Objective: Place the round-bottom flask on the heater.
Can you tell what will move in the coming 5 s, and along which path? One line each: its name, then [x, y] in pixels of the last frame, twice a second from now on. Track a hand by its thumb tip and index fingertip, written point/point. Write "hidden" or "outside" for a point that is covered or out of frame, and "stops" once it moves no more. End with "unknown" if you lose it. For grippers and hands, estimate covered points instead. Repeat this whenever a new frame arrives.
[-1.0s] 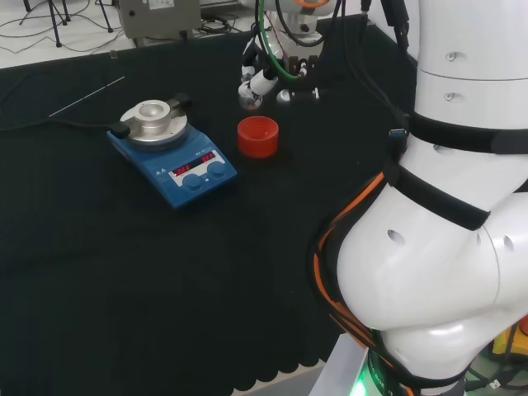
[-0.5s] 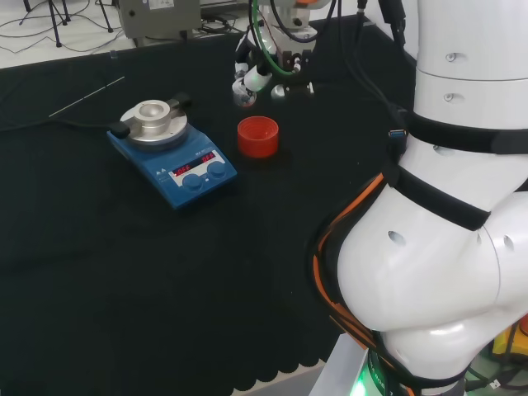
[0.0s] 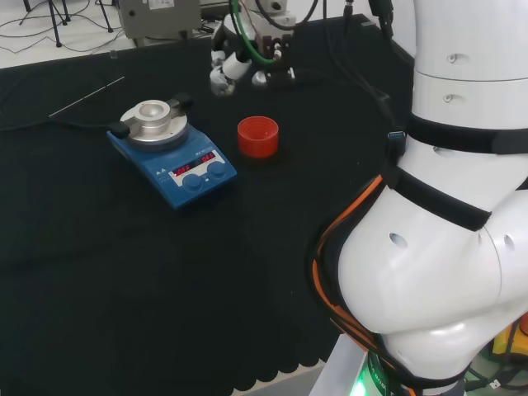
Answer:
clear glass round-bottom flask: [221, 82] [196, 75] [172, 76] [153, 84] [144, 92] [140, 97] [142, 97] [147, 100] [150, 102] stops
five-fingered robot hand: [217, 76]/[217, 64] [193, 68]/[192, 56] [169, 69]/[168, 57] [152, 76]/[149, 65] [143, 85]/[138, 75] [138, 90]/[133, 81] [140, 90]/[136, 81] [145, 92]/[140, 83] [148, 95]/[143, 86] stops

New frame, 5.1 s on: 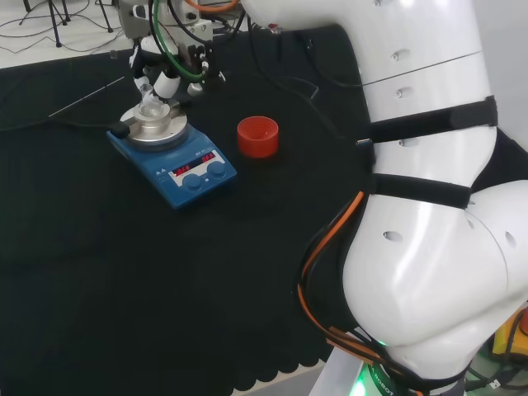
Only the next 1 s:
five-fingered robot hand: [149, 97]/[144, 87] [148, 92]/[130, 68] [149, 90]/[129, 62]

